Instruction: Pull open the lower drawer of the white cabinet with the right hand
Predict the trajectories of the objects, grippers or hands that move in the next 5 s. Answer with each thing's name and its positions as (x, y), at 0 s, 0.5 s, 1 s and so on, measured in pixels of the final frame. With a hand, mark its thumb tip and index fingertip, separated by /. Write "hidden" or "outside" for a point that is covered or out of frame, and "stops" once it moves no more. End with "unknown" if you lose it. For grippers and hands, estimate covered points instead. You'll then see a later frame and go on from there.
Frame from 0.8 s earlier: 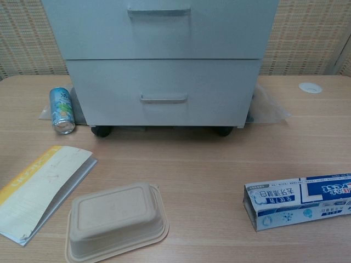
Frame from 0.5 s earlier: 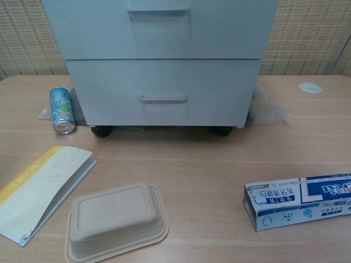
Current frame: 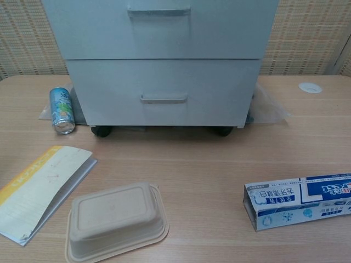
white lower drawer: (163, 92) (163, 92) (163, 92) (163, 92) (163, 92) (163, 93) (163, 98) (162, 107) (162, 114) (162, 117) (161, 123)
right robot hand: outside (280, 126)/(231, 78) (255, 127)/(211, 84) (219, 129)/(182, 94) (211, 130)/(178, 99) (206, 131)/(175, 99) (212, 140)/(178, 107) (224, 157)/(180, 122) (225, 170)/(174, 133) (226, 175)/(172, 138) (229, 187)/(171, 148)

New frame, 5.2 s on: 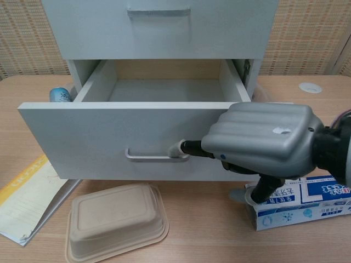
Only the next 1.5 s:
right robot hand: (230, 195)/(170, 155) (234, 190)/(161, 141) (302, 51)/(243, 28) outside

